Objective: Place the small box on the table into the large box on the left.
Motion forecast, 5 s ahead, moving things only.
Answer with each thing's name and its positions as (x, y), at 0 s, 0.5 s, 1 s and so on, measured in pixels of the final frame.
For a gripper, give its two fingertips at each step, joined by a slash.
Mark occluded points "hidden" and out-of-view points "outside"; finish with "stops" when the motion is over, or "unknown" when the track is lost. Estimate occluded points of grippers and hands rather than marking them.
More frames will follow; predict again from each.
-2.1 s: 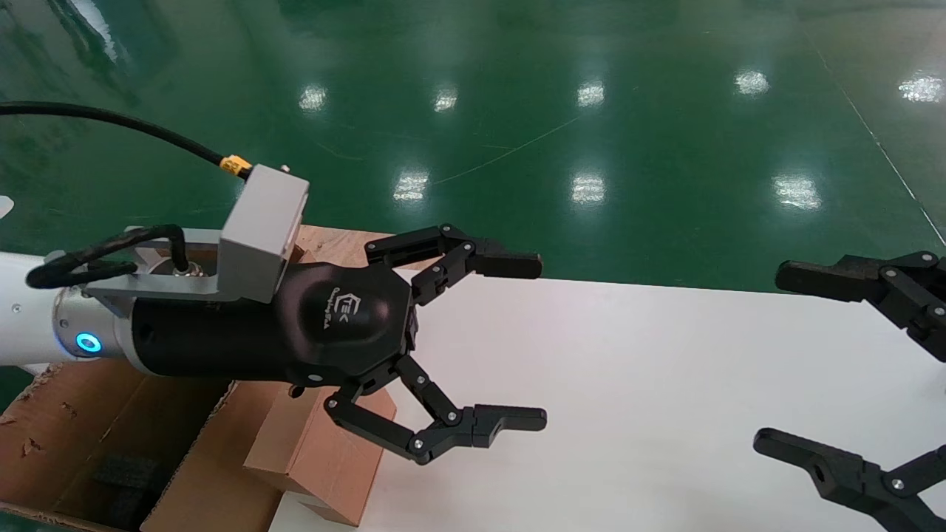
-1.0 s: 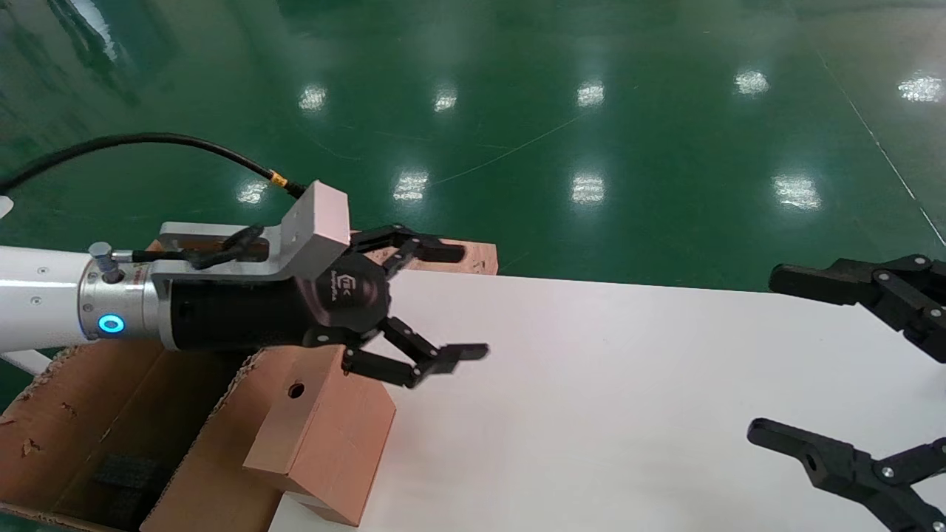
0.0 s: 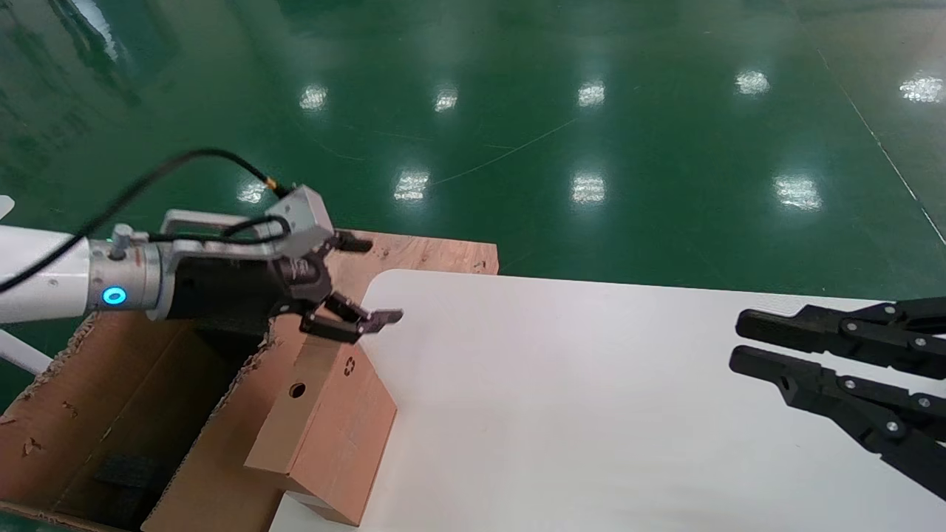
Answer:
robot's left gripper: (412, 304)/(395, 242) (392, 299)/(376, 238) (402, 291)/(385, 229) (426, 249)/(400, 195) (384, 298)/(348, 259) (367, 349)/(334, 308) (351, 393)/(322, 348) (357, 400)/(327, 355) (356, 400)/(327, 355) (356, 402)/(327, 358) (355, 404)/(330, 366)
robot's right gripper: (928, 415)/(936, 366) (928, 395)/(929, 383) (928, 393)/(929, 384) (928, 393)/(929, 384) (928, 393)/(929, 384) (928, 393)/(929, 384) (928, 393)/(929, 384) (928, 393)/(929, 384) (928, 399)/(931, 378) (933, 432)/(945, 352) outside

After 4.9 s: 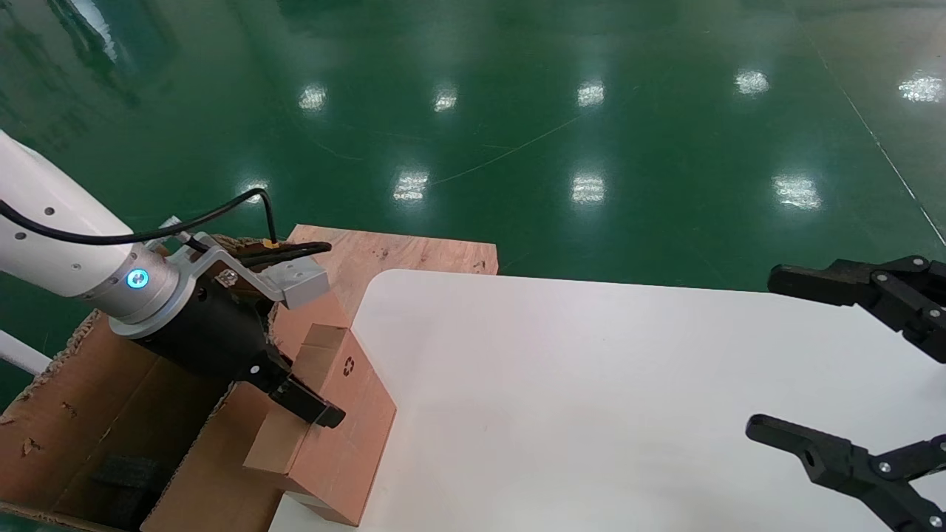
small brown cardboard box: (324, 424) (338, 363) (317, 266) (172, 99) (127, 227) (117, 332) (105, 350) (100, 365) (103, 371) (109, 379) (114, 388)
robot's left gripper: (355, 406)/(329, 366) (360, 370)/(343, 346) (336, 182)/(327, 174) (169, 41)/(160, 36) (145, 205)/(138, 201) (141, 281)/(135, 277) (132, 302)/(125, 298) (129, 317)/(122, 314) (128, 328)/(121, 325) (126, 347)/(120, 344) (133, 354)/(126, 351)

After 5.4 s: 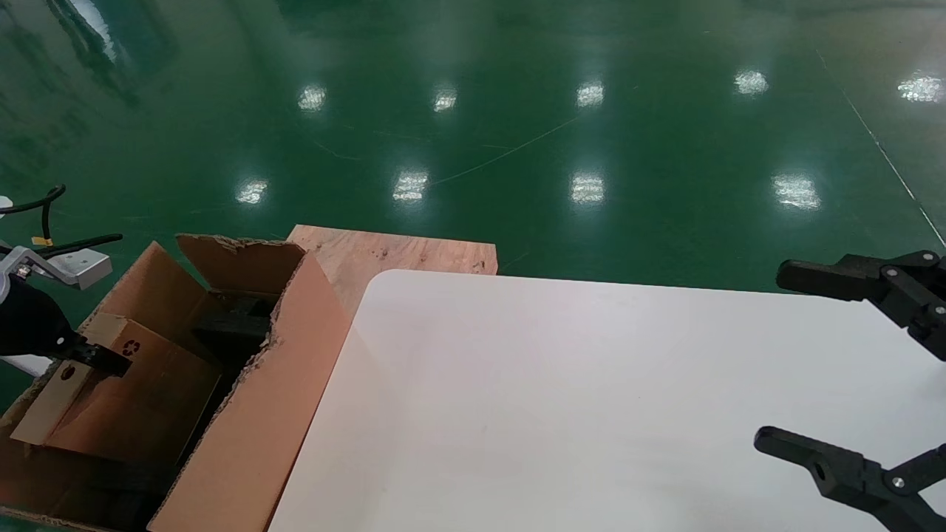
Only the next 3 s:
small brown cardboard box: (118, 395) (181, 420) (205, 430) stops
robot's left gripper: (135, 356)/(122, 349) (147, 354)/(117, 339) (249, 286)/(216, 264) (327, 219)/(299, 189) (363, 226)/(338, 191) (441, 258)/(425, 209) (502, 298)/(493, 228)

